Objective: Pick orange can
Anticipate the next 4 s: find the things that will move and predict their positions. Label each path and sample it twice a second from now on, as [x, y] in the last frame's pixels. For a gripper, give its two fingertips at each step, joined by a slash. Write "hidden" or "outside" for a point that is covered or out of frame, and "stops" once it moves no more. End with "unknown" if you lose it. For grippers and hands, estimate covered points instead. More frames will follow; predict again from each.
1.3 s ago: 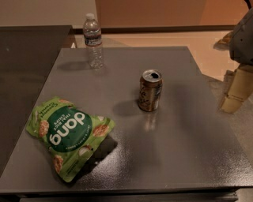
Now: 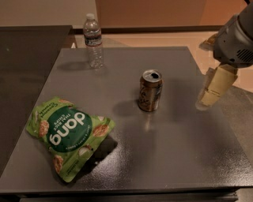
orange can: [150, 91] [150, 91] [150, 91] [150, 91] [150, 91] [150, 91] [149, 90] [150, 86] [162, 59]
robot gripper: [200, 108]/[201, 47] [184, 108]/[187, 52] [172, 109]/[175, 57] [165, 108]/[167, 60] [158, 106]/[160, 63] [151, 101]/[152, 69] [148, 95]/[149, 74] [149, 90]/[151, 71] [161, 64]/[162, 41]

